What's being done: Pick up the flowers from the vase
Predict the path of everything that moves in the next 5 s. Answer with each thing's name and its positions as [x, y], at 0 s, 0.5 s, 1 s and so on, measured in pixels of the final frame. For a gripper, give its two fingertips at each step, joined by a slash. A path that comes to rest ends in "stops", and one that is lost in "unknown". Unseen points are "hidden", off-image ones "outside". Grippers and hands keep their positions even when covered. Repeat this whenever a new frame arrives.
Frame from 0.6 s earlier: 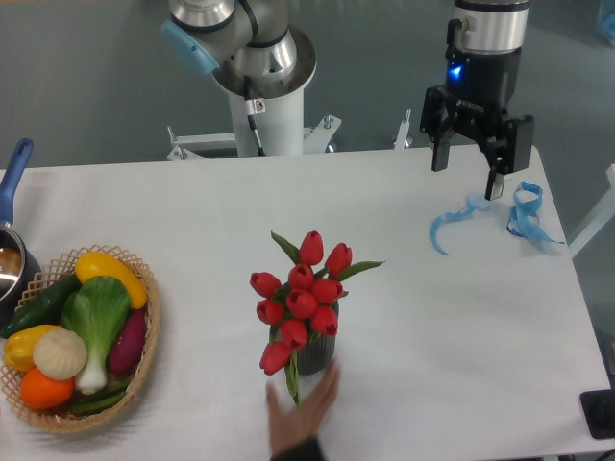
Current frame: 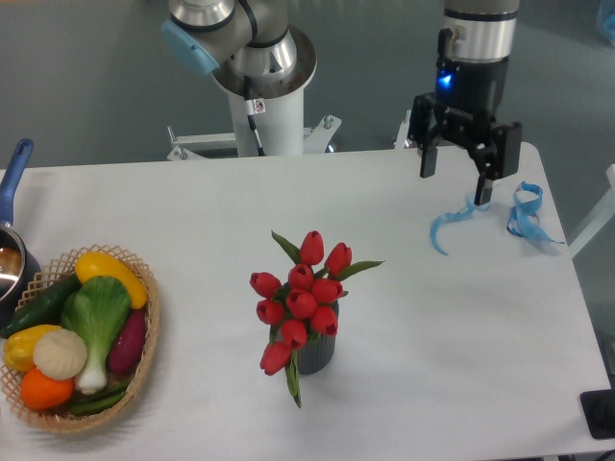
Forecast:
red tulip bouquet: [304, 302] [304, 302] [304, 302] [304, 302] [304, 302] [304, 302] [304, 301] [308, 297] [312, 294] [314, 272] [314, 240]
dark grey ribbed vase: [307, 330] [307, 330] [307, 330] [307, 330] [307, 330] [307, 330] [306, 330] [299, 330] [291, 330] [286, 330] [283, 330]
gripper: [482, 198]/[432, 174] [455, 211]/[394, 194] [399, 244]/[343, 219] [362, 267]/[312, 237] [336, 283]/[289, 248] [343, 301]/[296, 265] [330, 321]/[285, 282] [314, 320]/[294, 303] [315, 315]/[299, 302] [313, 287]/[295, 274] [312, 262]/[291, 248]

